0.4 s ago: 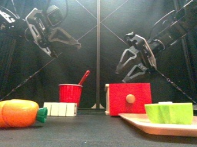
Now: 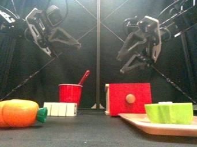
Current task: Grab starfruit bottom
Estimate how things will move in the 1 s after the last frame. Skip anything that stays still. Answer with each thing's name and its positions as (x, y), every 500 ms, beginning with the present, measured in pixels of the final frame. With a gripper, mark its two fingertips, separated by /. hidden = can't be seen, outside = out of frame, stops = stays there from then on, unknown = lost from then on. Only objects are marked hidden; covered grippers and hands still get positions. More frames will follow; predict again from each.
right gripper: (119, 60)/(122, 72) (161, 57)/(144, 76) (177, 93)/(155, 104)

